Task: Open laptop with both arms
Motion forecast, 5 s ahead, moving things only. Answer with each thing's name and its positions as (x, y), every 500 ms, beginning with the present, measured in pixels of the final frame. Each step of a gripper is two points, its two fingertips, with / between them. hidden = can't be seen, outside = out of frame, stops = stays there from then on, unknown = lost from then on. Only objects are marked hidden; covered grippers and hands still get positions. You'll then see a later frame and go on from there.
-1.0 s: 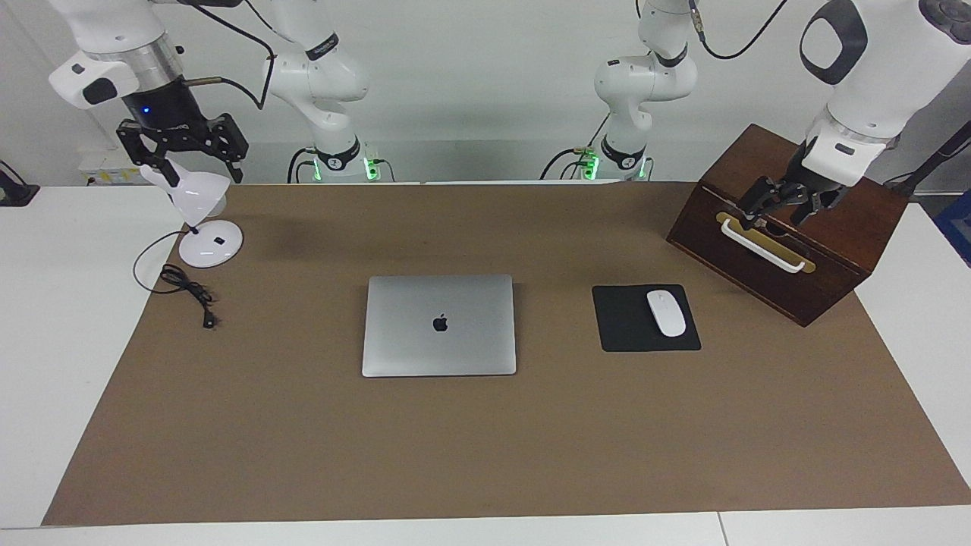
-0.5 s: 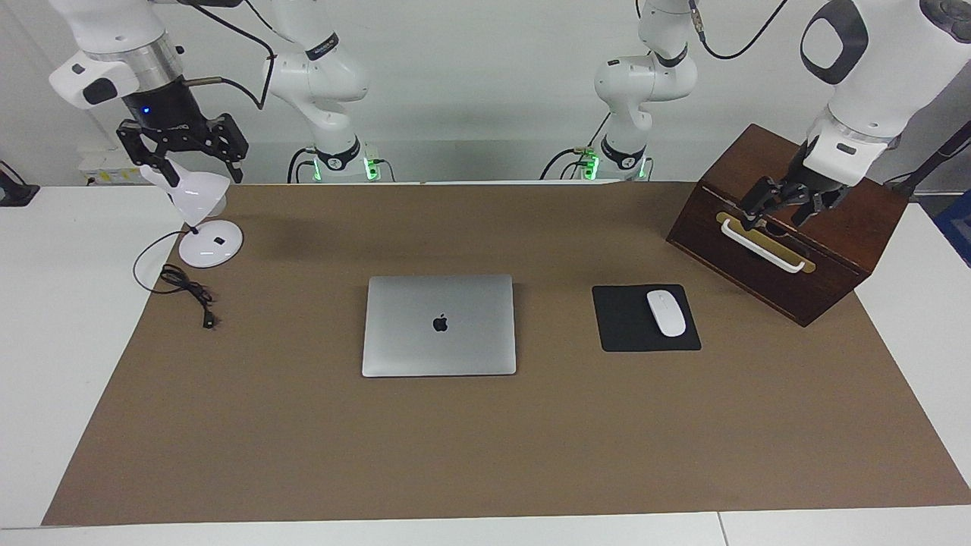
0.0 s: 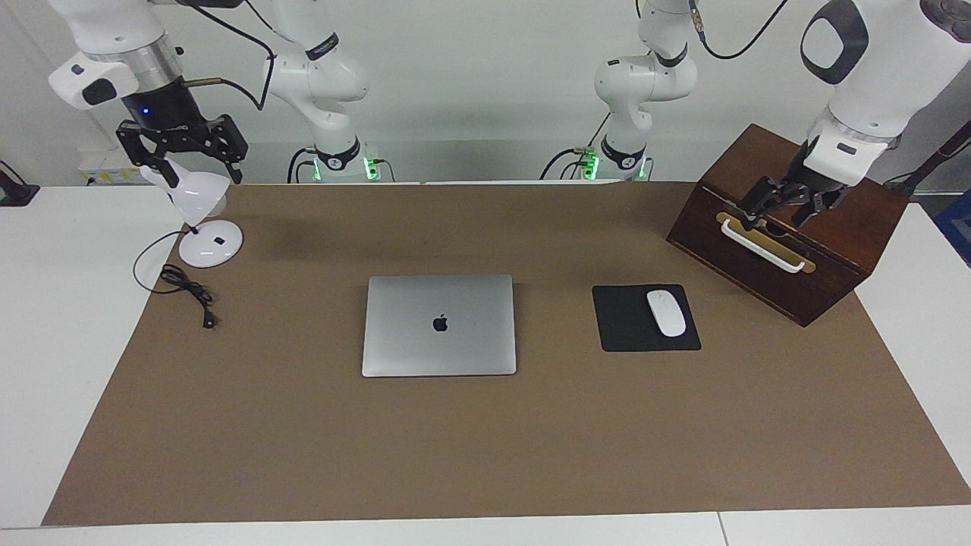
left gripper: (174, 185)/(238, 181) (161, 234)/(225, 230) (192, 270)/(245, 267) (258, 286)/(294, 284) (342, 266)/(365, 267) (399, 254)/(413, 255) (426, 264)/(432, 266) (420, 276)/(426, 276) (413, 291)/(419, 289) (410, 298)/(416, 295) (411, 299)/(418, 296)
right gripper: (748, 224)/(795, 224) (764, 232)/(786, 234) (773, 239)/(784, 242) (767, 249)/(774, 251) (712, 267)/(719, 265) (626, 273)/(632, 272) (571, 269)/(577, 267) (540, 274)/(546, 273) (523, 279)/(529, 278) (513, 284)/(520, 283) (506, 286)/(513, 285)

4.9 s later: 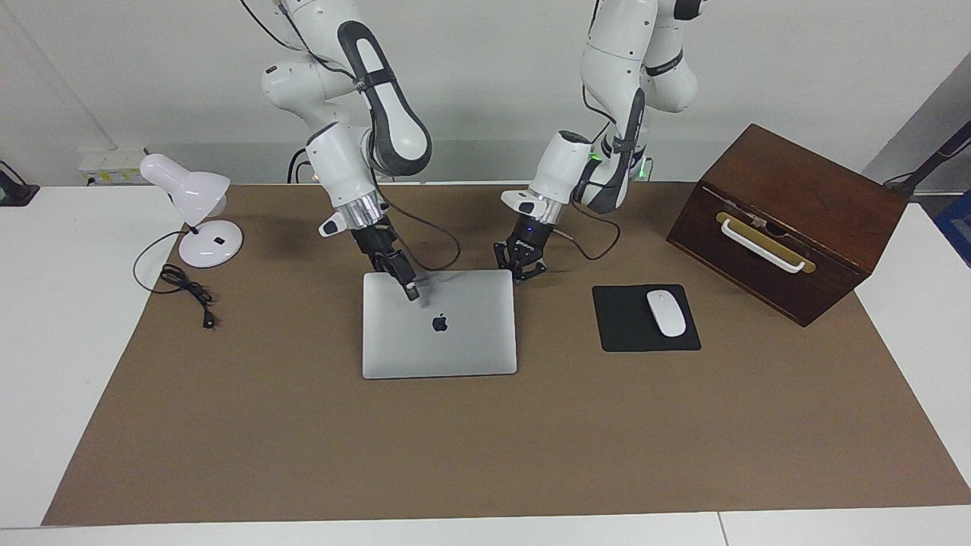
left gripper: (411, 299)/(417, 296) (413, 299)/(419, 296) (421, 302)/(429, 297) (427, 315)/(435, 310) (422, 332)/(431, 327) (419, 336)/(430, 331) (478, 279)/(509, 254) (358, 324)/(413, 295) (268, 294)/(331, 274) (206, 242)/(267, 237) (185, 222)/(243, 224)
right gripper: (507, 285)/(514, 284) (503, 289)/(509, 288) (501, 293)/(507, 291) (501, 293)/(507, 291) (501, 293)/(507, 291) (501, 293)/(507, 291) (502, 294)/(509, 292) (523, 287)/(530, 287) (570, 270)/(576, 270) (621, 245)/(643, 244) (664, 227)/(714, 228)

